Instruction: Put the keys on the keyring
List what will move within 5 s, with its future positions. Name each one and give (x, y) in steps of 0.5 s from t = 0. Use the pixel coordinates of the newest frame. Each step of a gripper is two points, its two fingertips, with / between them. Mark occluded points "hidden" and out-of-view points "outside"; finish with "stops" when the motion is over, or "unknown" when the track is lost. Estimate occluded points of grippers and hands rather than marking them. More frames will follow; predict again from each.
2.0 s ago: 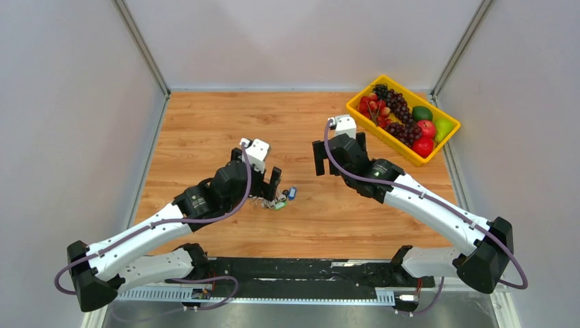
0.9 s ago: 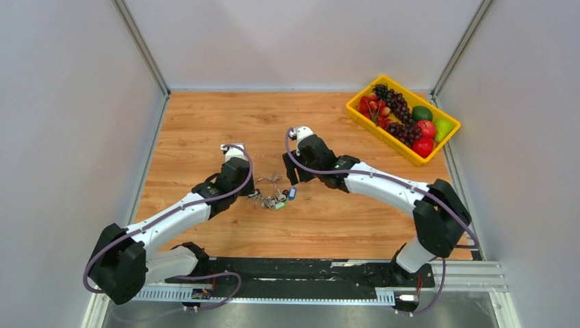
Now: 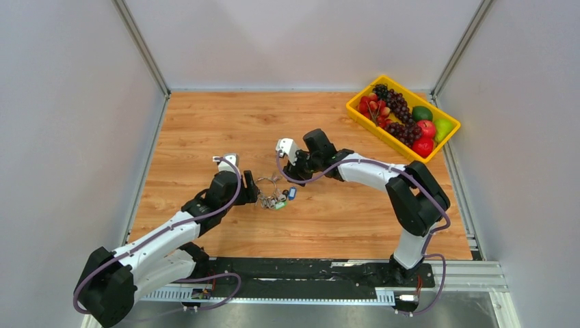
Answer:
large keyring with key bunch: (269, 194) (269, 194) (269, 194) (269, 194) (271, 193) (278, 188) (278, 186) (282, 188) (281, 190) (274, 194) (273, 194)
robot's left gripper: (239, 189)/(256, 187) (240, 190)/(257, 189) (240, 189)/(258, 188) (241, 188)/(258, 188) (244, 189)/(261, 189) (263, 186)/(277, 190) (266, 175)/(279, 182) (266, 173)/(280, 183) (274, 171)/(288, 188) (270, 167)/(289, 186) (272, 162)/(291, 180)
robot's right gripper: (289, 180)/(292, 168) (286, 184)/(287, 174) (281, 184)/(282, 176) (280, 181)/(280, 180) (282, 181)/(282, 181) (284, 175)/(284, 175) (284, 174)/(284, 174) (285, 177)/(285, 177) (286, 177)/(286, 177) (286, 182)/(286, 182) (285, 183)/(285, 183)

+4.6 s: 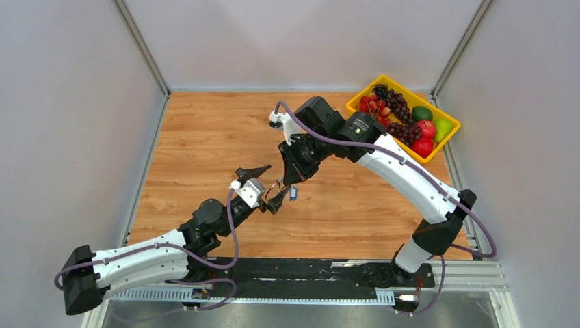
robot's left gripper: (271, 165)/(290, 184) (275, 163)/(292, 180) (285, 173)/(288, 176) (284, 176)/(285, 177) (284, 178)/(285, 180) (285, 178)/(286, 179) (286, 181)/(287, 182) (279, 178)/(281, 179) stops
robot's right gripper: (286, 183)/(286, 183) (285, 183)/(285, 183) (284, 184)/(284, 184) (282, 184)/(283, 183) (286, 162)/(309, 143) (299, 174)/(316, 149) (285, 170)/(292, 159) (278, 172)/(287, 166) (276, 174)/(281, 168) (272, 176)/(276, 171) (270, 175)/(272, 173)

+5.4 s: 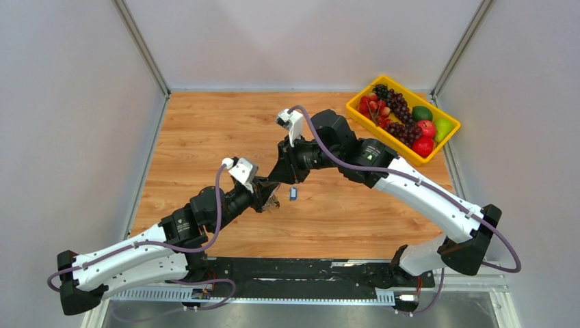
robot's left gripper: (276, 179)/(277, 180) (276, 179)/(277, 180) (275, 179)/(277, 180) (274, 178)/(278, 182) (267, 174)/(275, 182) stops

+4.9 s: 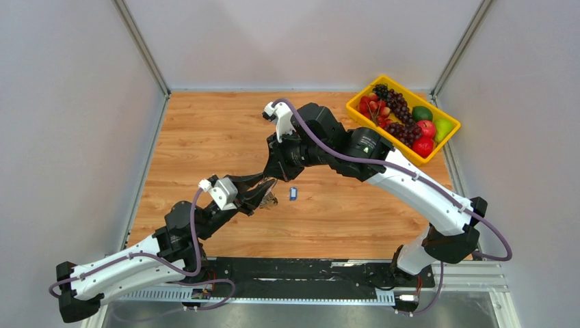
large keyring with key bunch: (268, 193) (266, 193) (269, 195) (268, 196) (265, 195) (266, 195) (263, 194) (262, 196) (256, 195) (251, 194) (250, 195)
robot's left gripper: (270, 173)/(275, 178) (272, 175)/(272, 175) (273, 174)/(276, 178) (269, 173)/(274, 179) (268, 172)/(273, 178) (267, 172)/(272, 178) (270, 175)/(270, 175) (268, 174)/(268, 174) (263, 172)/(263, 172) (256, 169)/(256, 169) (254, 170)/(254, 170)
robot's right gripper: (265, 172)/(265, 172) (267, 173)/(267, 173) (267, 172)/(267, 172) (266, 173)/(266, 173) (265, 174)/(265, 174) (265, 175)/(265, 175) (264, 174)/(264, 174) (261, 174)/(267, 169) (280, 179)/(292, 171) (303, 198)/(316, 191) (301, 195)/(313, 187)

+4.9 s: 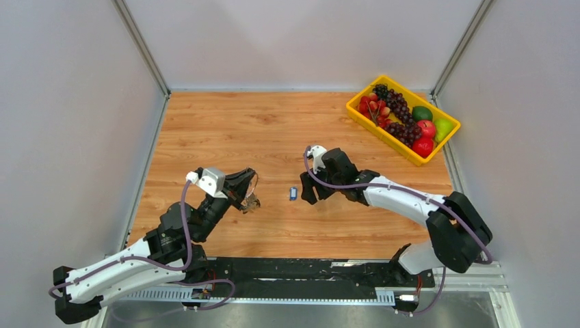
large keyring with key bunch: (250, 195) (252, 196) (252, 196) (252, 196) (252, 196) (252, 196) (255, 197) (259, 198) stops
key with blue tag: (293, 193) (293, 193) (293, 193) (293, 193) (290, 192) (287, 188) (295, 182) (289, 189) (278, 194) (271, 199) (268, 194)
robot's left gripper: (253, 169)/(253, 169) (256, 171)/(256, 171) (256, 171)/(256, 171) (256, 171)/(256, 171) (257, 172)/(257, 172) (257, 172)/(257, 172) (258, 173)/(258, 173) (262, 175)/(262, 175) (265, 175)/(265, 175) (265, 177)/(265, 177) (267, 179)/(267, 179)
robot's right gripper: (302, 196)/(315, 188) (295, 190)/(306, 183) (292, 189)/(299, 184) (293, 188)/(297, 185) (294, 187)/(295, 187) (290, 184)/(290, 184) (296, 175)/(296, 175) (292, 182)/(292, 182) (279, 187)/(279, 187) (272, 192)/(272, 192) (269, 186)/(269, 186)

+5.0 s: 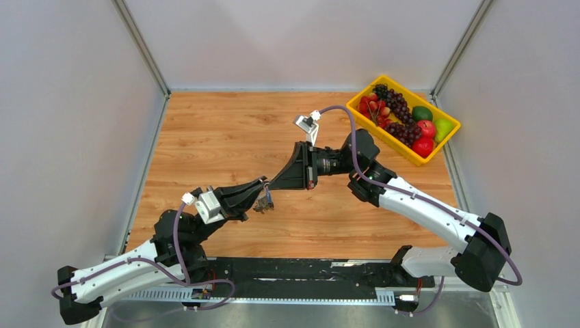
key with blue tag: (267, 194) (267, 193) (265, 194) (263, 194) (262, 194) (260, 195) (258, 195) (260, 194) (264, 193) (266, 193) (273, 182)
robot's right gripper: (268, 185)/(268, 185) (266, 183)/(266, 183) (264, 184)/(264, 184) (262, 184)/(262, 184) (261, 183)/(261, 183) (260, 183)/(260, 183) (259, 182)/(259, 182) (258, 181)/(258, 181) (261, 180)/(261, 180) (264, 181)/(264, 181) (262, 172)/(262, 172)

